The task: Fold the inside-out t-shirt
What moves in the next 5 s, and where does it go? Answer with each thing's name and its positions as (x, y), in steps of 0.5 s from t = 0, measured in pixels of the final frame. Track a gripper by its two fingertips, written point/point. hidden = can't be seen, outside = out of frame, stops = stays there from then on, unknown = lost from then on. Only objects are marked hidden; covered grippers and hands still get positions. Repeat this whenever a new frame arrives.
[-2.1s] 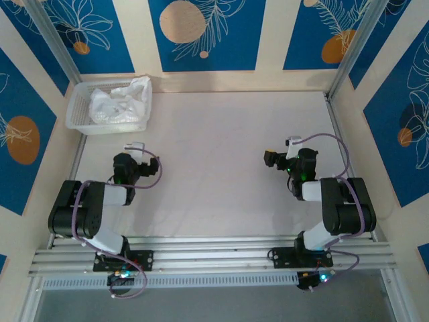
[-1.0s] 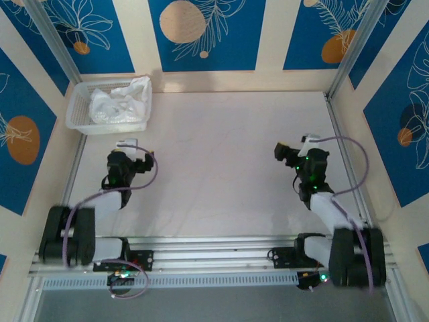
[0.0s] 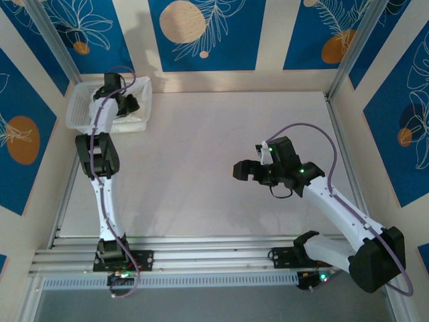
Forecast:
white t-shirt: (120, 105) (124, 86) (188, 132) (191, 138) (194, 144) (196, 148) (200, 144) (198, 135) (215, 157) (226, 170) (224, 170)
robot's left gripper: (132, 109)/(137, 107) (142, 37)/(142, 37) (185, 90)/(185, 90) (222, 156)/(231, 160) (166, 155)/(179, 152) (169, 164)/(180, 158) (168, 125)/(168, 125) (151, 90)/(151, 90) (205, 139)/(212, 140) (173, 147)/(185, 145) (188, 157)/(198, 155)
robot's right gripper: (234, 172)/(253, 176) (241, 168)/(260, 172) (246, 174)/(264, 178) (255, 173)/(270, 179) (211, 178)/(229, 181) (206, 167)/(206, 167) (252, 140)/(252, 140) (284, 128)/(285, 128) (291, 143)/(291, 143) (285, 164)/(285, 165) (282, 165)/(282, 165)

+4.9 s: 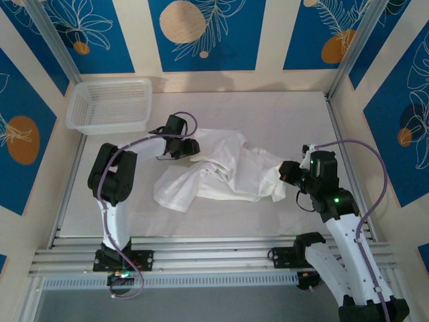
white t-shirt: (224, 170) (224, 170) (224, 170) (221, 102) (221, 141) (220, 153) (228, 150) (236, 147) stops
robot's left gripper: (188, 154)/(197, 151) (193, 159)/(198, 157) (199, 155)/(199, 155) (114, 43)/(115, 43) (68, 59)/(68, 59) (117, 45)/(117, 45) (157, 73)/(172, 70) (214, 141)/(229, 152) (212, 180)/(218, 207) (207, 175)/(214, 201) (206, 173)/(215, 199)
robot's right gripper: (282, 165)/(283, 165) (280, 166)/(281, 166) (280, 166)/(280, 166) (349, 108)/(349, 108) (420, 110)/(421, 110) (349, 58)/(350, 58) (297, 65)/(315, 71) (250, 158)/(262, 161) (247, 206)/(263, 207) (231, 201)/(243, 195) (229, 200)/(240, 193)

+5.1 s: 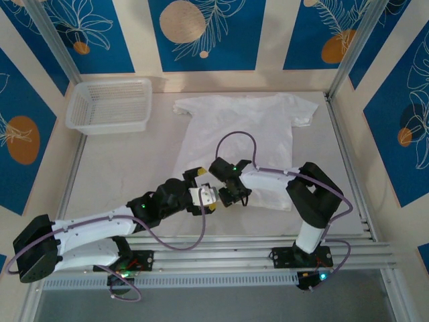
white t-shirt: (239, 146) (239, 146) (239, 146) (240, 145) (241, 144) (241, 143) (242, 146) (248, 146) (248, 145) (247, 146) (242, 153)
robot's left gripper: (206, 173)/(215, 199) (206, 173)/(215, 199) (211, 175)/(220, 200) (214, 155)/(230, 174) (215, 146)/(215, 146) (211, 149)/(212, 149) (222, 139)/(223, 139) (234, 144)/(234, 144) (242, 138)/(242, 138) (255, 132)/(255, 132) (266, 142)/(266, 142)
robot's right gripper: (229, 200)/(239, 194) (233, 194)/(237, 193) (234, 179)/(234, 178) (237, 179)/(237, 179) (234, 182)/(239, 181) (214, 180)/(215, 180) (268, 136)/(269, 136) (230, 174)/(230, 174) (252, 144)/(253, 144) (236, 153)/(236, 153) (242, 156)/(242, 156)

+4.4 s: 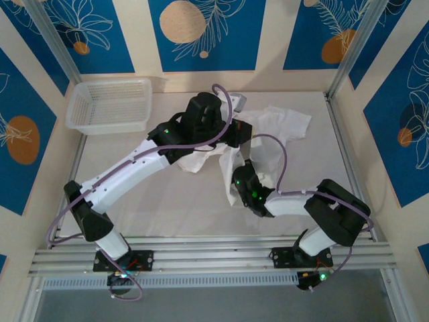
white t-shirt: (247, 146) (242, 152) (237, 159) (233, 163) (237, 163) (236, 164) (235, 165) (234, 167) (233, 168) (237, 173) (240, 177)
robot's left gripper: (253, 131)/(254, 131) (264, 140)/(265, 140) (270, 135)/(270, 136) (291, 136)/(292, 136) (313, 152)/(314, 152) (317, 149)/(317, 150) (317, 148)/(318, 149) (314, 151)/(315, 152) (264, 137)/(264, 137) (187, 149)/(188, 149) (191, 137)/(206, 139)
robot's right gripper: (233, 156)/(233, 156) (244, 153)/(244, 153) (230, 173)/(231, 173) (220, 162)/(220, 162) (210, 161)/(210, 161) (203, 151)/(204, 151) (197, 153)/(211, 151) (198, 160)/(210, 156) (214, 171)/(214, 171) (232, 150)/(232, 150) (242, 145)/(242, 145)

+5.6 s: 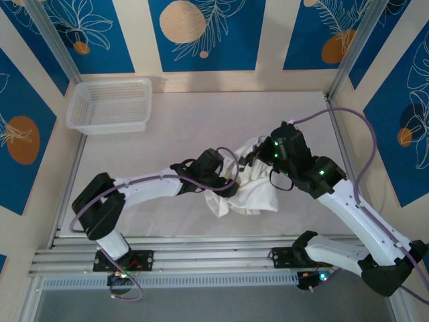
white t-shirt: (243, 181) (247, 176) (243, 178) (243, 182) (242, 187) (242, 188) (237, 184) (229, 180) (222, 177) stops
robot's left gripper: (220, 176)/(235, 186) (189, 159)/(206, 162) (234, 150)/(241, 155) (215, 159)/(220, 157) (217, 146)/(226, 151) (236, 171)/(246, 179) (223, 145)/(223, 145) (226, 153)/(226, 153) (194, 132)/(194, 132) (194, 151)/(204, 153) (218, 173)/(228, 192)
robot's right gripper: (260, 144)/(260, 144) (272, 143)/(272, 144) (243, 149)/(243, 149) (253, 162)/(253, 162) (251, 163)/(251, 163) (249, 165)/(249, 165) (256, 196)/(257, 196) (241, 175)/(255, 173) (256, 175)/(263, 175) (247, 174)/(248, 174) (256, 152)/(256, 153)

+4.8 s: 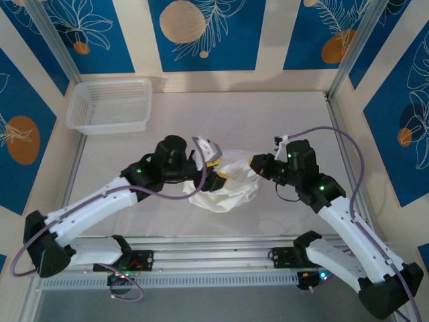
robot's left gripper: (220, 162)/(228, 177) (210, 171)/(222, 190) (213, 168)/(222, 183) (230, 154)/(230, 154) (229, 160)/(229, 160) (227, 153)/(227, 153) (204, 145)/(212, 146) (200, 168)/(214, 176) (213, 162)/(221, 170) (222, 150)/(222, 150) (227, 157)/(227, 157)
robot's right gripper: (250, 161)/(250, 161) (254, 153)/(254, 153) (254, 154)/(255, 154) (266, 164)/(273, 169) (228, 184)/(241, 181) (235, 177)/(235, 177) (235, 174)/(235, 174) (238, 174)/(238, 174) (237, 176)/(237, 176) (261, 179)/(261, 180) (241, 178)/(250, 173)

